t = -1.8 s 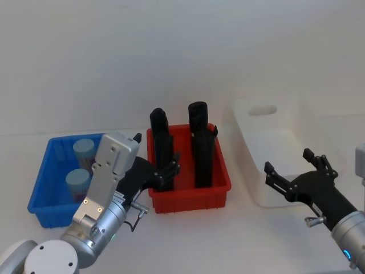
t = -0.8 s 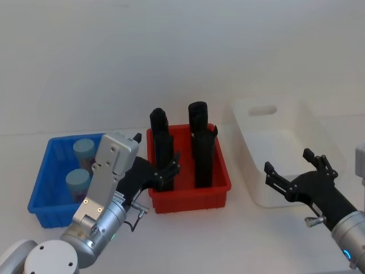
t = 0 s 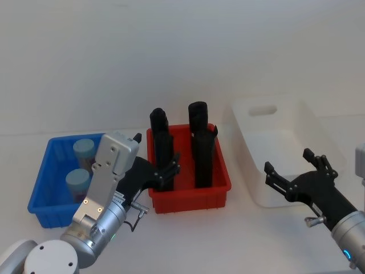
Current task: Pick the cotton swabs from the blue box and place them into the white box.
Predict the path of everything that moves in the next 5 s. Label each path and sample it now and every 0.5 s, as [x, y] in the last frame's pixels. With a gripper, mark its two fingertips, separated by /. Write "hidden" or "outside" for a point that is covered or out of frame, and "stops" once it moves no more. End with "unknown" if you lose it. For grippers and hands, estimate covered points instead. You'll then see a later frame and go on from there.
cotton swab jar with blue lid: [80, 186] [80, 186] [80, 186] [80, 186] [80, 186] [80, 186] [80, 185] [83, 179] [93, 168] [115, 154] [142, 149]
robot's left gripper: [139, 138]/[175, 156] [129, 140]/[165, 155] [98, 147]/[133, 157] [70, 157]/[105, 163] [60, 169]/[94, 175] [59, 176]/[92, 182] [63, 175]/[90, 180] [68, 170]/[89, 173] [79, 152]/[100, 158] [102, 134]/[123, 144] [132, 123]/[150, 137]

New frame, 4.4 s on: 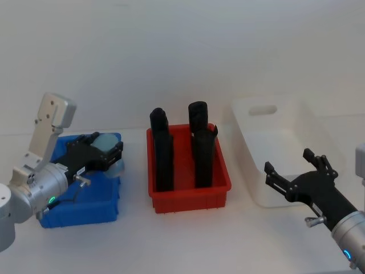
cotton swab jar with blue lid: [109, 155] [137, 150] [164, 145] [178, 144] [186, 144] [187, 145] [188, 145] [188, 145] [187, 145] [186, 144] [210, 138]
robot's left gripper: [98, 137]/[119, 146] [125, 125]/[145, 138] [159, 120]/[176, 137] [176, 119]/[192, 139] [181, 120]/[196, 139] [183, 120]/[198, 140] [183, 120]/[198, 140] [183, 120]/[198, 140] [183, 120]/[198, 139] [180, 116]/[200, 143] [179, 115]/[201, 145]
robot's right gripper: [267, 165]/[304, 152] [267, 165]/[304, 152] [267, 166]/[304, 152] [253, 171]/[288, 154] [223, 185]/[254, 160] [201, 186]/[230, 157] [188, 173]/[216, 145] [176, 165]/[204, 138] [173, 158]/[190, 142] [170, 158]/[187, 142] [185, 151]/[203, 136]

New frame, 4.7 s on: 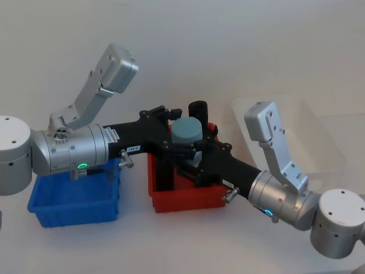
cotton swab jar with blue lid: [186, 143] [226, 135] [266, 127] [297, 127] [295, 160] [294, 176] stops
robot's left gripper: [179, 115]/[201, 145] [179, 115]/[201, 145] [179, 115]/[201, 145] [179, 115]/[201, 145] [179, 115]/[201, 145] [179, 115]/[201, 145] [179, 115]/[201, 145] [179, 116]/[201, 145] [174, 119]/[199, 147] [166, 123]/[195, 149] [157, 128]/[189, 151]
robot's right gripper: [172, 157]/[190, 141] [200, 146]/[219, 132] [246, 134]/[266, 124] [284, 131]/[306, 125] [286, 139]/[306, 134] [273, 140]/[302, 132] [276, 125]/[307, 116] [283, 116]/[315, 108] [280, 128]/[313, 119] [275, 144]/[310, 133] [269, 160]/[305, 147]

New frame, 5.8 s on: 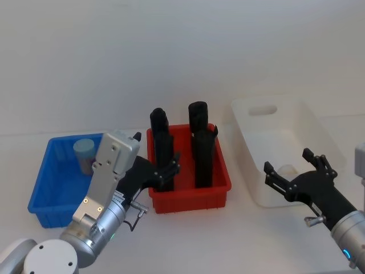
black garbage bag roll: [204, 158] [204, 158] [204, 158] [204, 158] [204, 158] [205, 153] [206, 143] [207, 134] [225, 116] [250, 111] [272, 125]
robot's right gripper: [267, 165]/[304, 152] [260, 163]/[294, 148] [242, 157]/[274, 140] [222, 152]/[250, 134] [202, 151]/[228, 133] [189, 152]/[211, 134] [188, 143]/[201, 134] [191, 122]/[204, 113] [209, 95]/[224, 87] [246, 85]/[263, 79] [271, 99]/[287, 94]

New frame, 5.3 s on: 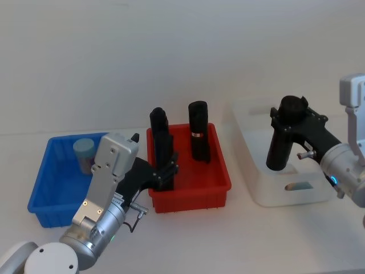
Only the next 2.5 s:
black garbage bag roll: [285, 133] [277, 156] [273, 162] stops
robot's right gripper: [274, 111]/[290, 106] [270, 122]/[294, 115] [266, 124]/[299, 114] stops

